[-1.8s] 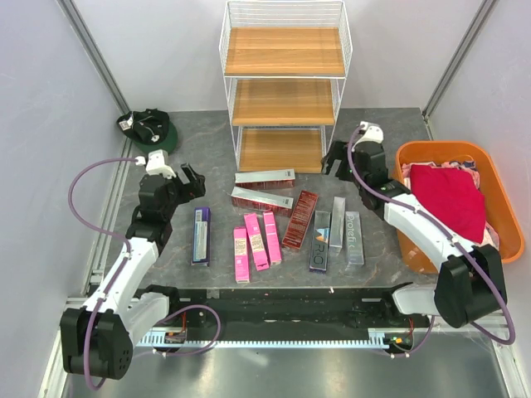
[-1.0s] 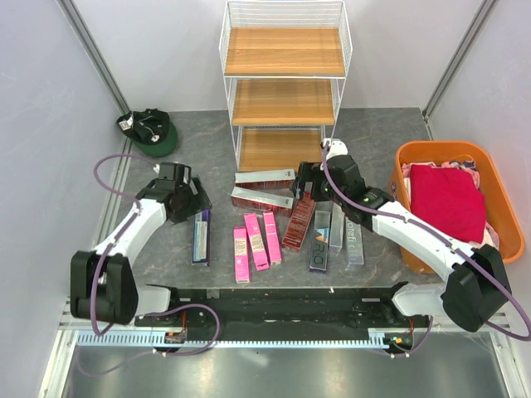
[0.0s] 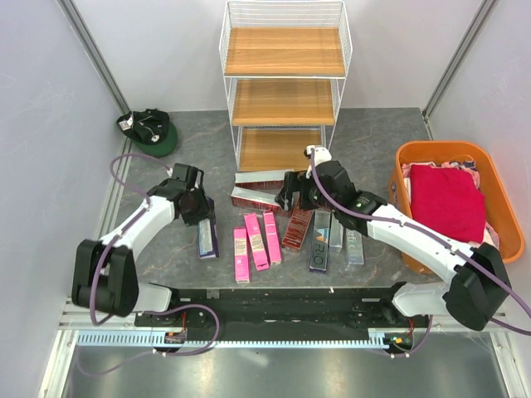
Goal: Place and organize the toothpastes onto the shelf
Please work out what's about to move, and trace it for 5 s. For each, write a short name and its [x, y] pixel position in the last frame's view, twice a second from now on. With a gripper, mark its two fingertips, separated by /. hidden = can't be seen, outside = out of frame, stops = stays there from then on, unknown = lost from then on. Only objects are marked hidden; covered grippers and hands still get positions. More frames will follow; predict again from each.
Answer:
purple toothpaste box with white panel: [207, 229] [223, 197] [228, 188] [231, 187] [233, 186] [246, 173] [270, 145] [294, 118] [314, 101] [321, 100] [323, 100]
robot's left gripper: [202, 222]/[212, 217] [216, 191]/[221, 183] [222, 182]/[225, 174] [225, 182]/[227, 174] [227, 182]/[229, 173] [217, 182]/[227, 165] [205, 187]/[220, 171] [204, 189]/[221, 174] [206, 194]/[222, 179] [209, 197]/[225, 182] [210, 198]/[226, 183]
robot's right gripper: [277, 199]/[301, 195] [251, 221]/[275, 210] [239, 228]/[263, 217] [236, 219]/[253, 212] [241, 216]/[252, 212] [252, 203]/[263, 200] [285, 168]/[294, 169] [314, 132]/[319, 137] [316, 122]/[319, 129] [320, 116]/[323, 125] [319, 114]/[328, 132]

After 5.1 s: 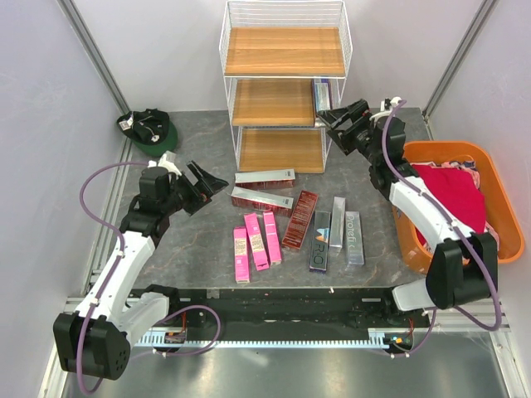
purple and silver RO toothpaste box: [319, 241] [319, 241] [319, 241] [319, 241] [320, 242] [321, 242] [321, 244] [307, 241] [259, 215] [248, 207] [250, 206]
robot's left gripper: [211, 198]/[226, 183] [222, 201]/[239, 190] [274, 211]/[296, 207] [312, 223]/[332, 223] [311, 222]/[330, 223] [317, 222]/[335, 223] [322, 221]/[335, 224] [310, 212]/[324, 214] [250, 193]/[259, 186] [237, 189]/[239, 179] [239, 186]/[240, 176]
robot's right gripper: [320, 114]/[330, 131] [327, 148]/[344, 161] [332, 177]/[353, 187] [341, 173]/[364, 183] [345, 173]/[369, 184] [347, 174]/[371, 184] [347, 174]/[371, 184] [348, 171]/[372, 181] [336, 170]/[359, 177] [273, 214]/[300, 208] [254, 227]/[277, 220]

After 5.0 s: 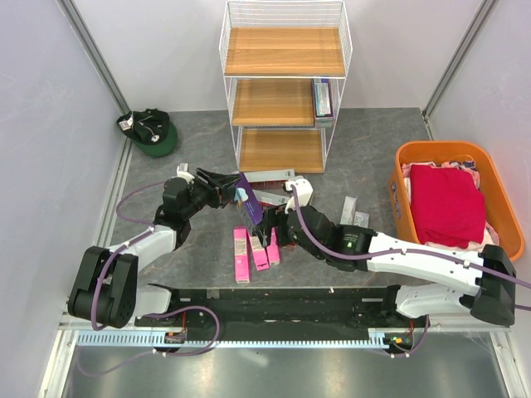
purple and silver RO toothpaste box: [250, 206] [250, 206] [251, 201] [256, 189] [266, 175] [275, 165] [283, 146] [293, 123] [299, 107] [301, 101] [303, 100]
robot's left gripper: [239, 186]/[239, 176] [239, 186]/[239, 176] [235, 187]/[237, 175] [213, 184]/[227, 170] [194, 192]/[215, 181] [194, 195]/[216, 184] [194, 196]/[217, 185] [195, 197]/[217, 186] [199, 199]/[220, 189] [201, 199]/[222, 189] [203, 203]/[224, 193]
robot's right gripper: [254, 227]/[278, 220] [248, 225]/[264, 220] [250, 222]/[262, 219] [259, 206]/[270, 204] [276, 196]/[286, 195] [284, 189]/[292, 189] [291, 169]/[299, 171] [301, 137]/[306, 142] [304, 123]/[306, 130] [302, 113]/[303, 121] [304, 112]/[305, 121]

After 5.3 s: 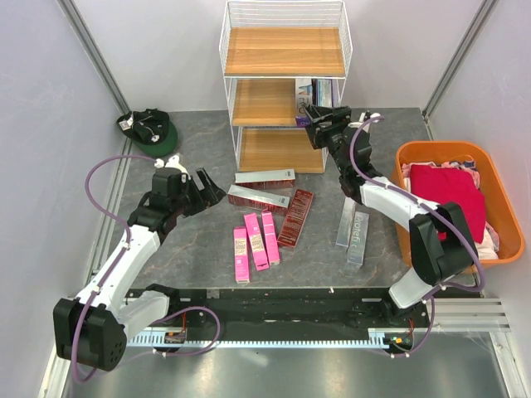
silver Protefix box: [346, 224] [346, 224] [346, 224] [346, 224] [346, 224] [346, 224] [346, 224] [345, 223] [340, 222] [304, 208] [271, 184]
robot's left gripper: [203, 203]/[224, 193] [204, 204]/[225, 195] [206, 205]/[227, 195] [210, 208]/[231, 199] [232, 221]/[254, 217] [264, 214]/[287, 216] [317, 212]/[339, 217] [338, 222]/[357, 228] [337, 219]/[346, 222] [311, 209]/[320, 211] [263, 184]/[267, 182]
robot's right gripper: [305, 105]/[306, 122] [300, 104]/[306, 123] [300, 122]/[310, 141] [298, 136]/[309, 152] [308, 173]/[325, 185] [325, 184]/[345, 195] [348, 167]/[369, 179] [368, 152]/[391, 164] [365, 156]/[388, 167] [354, 159]/[376, 169] [315, 177]/[331, 183]

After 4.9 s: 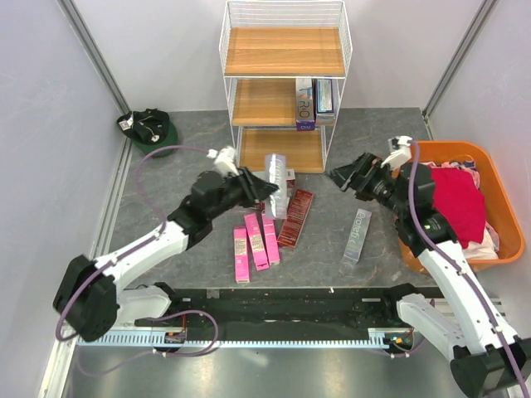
silver Protefix box: [275, 187] [254, 173] [256, 170] [254, 168] [254, 169] [254, 172] [253, 168] [266, 135] [273, 109] [276, 104] [279, 104]
robot's left gripper: [272, 188]/[278, 186] [250, 175]/[252, 173] [253, 172]/[253, 170] [252, 170]/[252, 168] [248, 181]/[254, 175] [214, 188]/[235, 182] [203, 195]/[228, 188] [201, 193]/[225, 187] [202, 197]/[226, 191] [203, 199]/[226, 193] [206, 199]/[229, 194]
robot's right gripper: [326, 172]/[343, 179] [277, 205]/[286, 210] [266, 202]/[269, 206] [263, 197]/[264, 199] [263, 198]/[265, 200] [264, 202]/[266, 204] [264, 191]/[269, 192] [274, 159]/[278, 163] [277, 129]/[281, 135] [278, 122]/[282, 129] [281, 123]/[284, 130]

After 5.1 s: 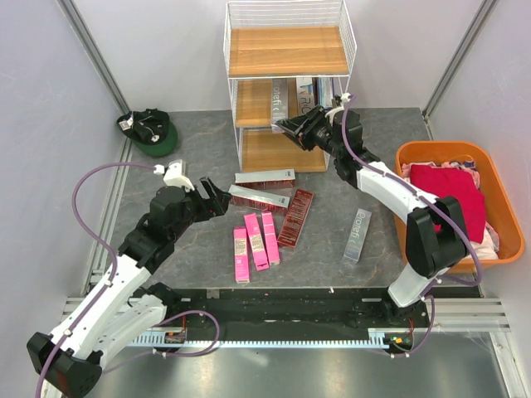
silver Protefix box: [280, 104] [281, 108] [282, 113] [286, 114] [287, 111] [288, 109] [288, 106] [287, 103] stops
robot's left gripper: [206, 199]/[229, 194] [209, 198]/[231, 193] [215, 194]/[237, 189] [235, 176]/[249, 174] [266, 157]/[267, 157] [286, 142]/[288, 143] [292, 132]/[293, 132] [294, 122]/[295, 122] [281, 165]/[290, 166] [247, 193]/[269, 196] [243, 211]/[265, 215]
robot's right gripper: [281, 123]/[284, 130] [280, 130]/[285, 137] [282, 134]/[286, 140] [286, 133]/[290, 140] [288, 129]/[291, 137] [291, 121]/[294, 131] [293, 117]/[296, 129] [299, 128]/[304, 141] [316, 153]/[329, 162] [340, 185]/[359, 191] [351, 204]/[369, 210]

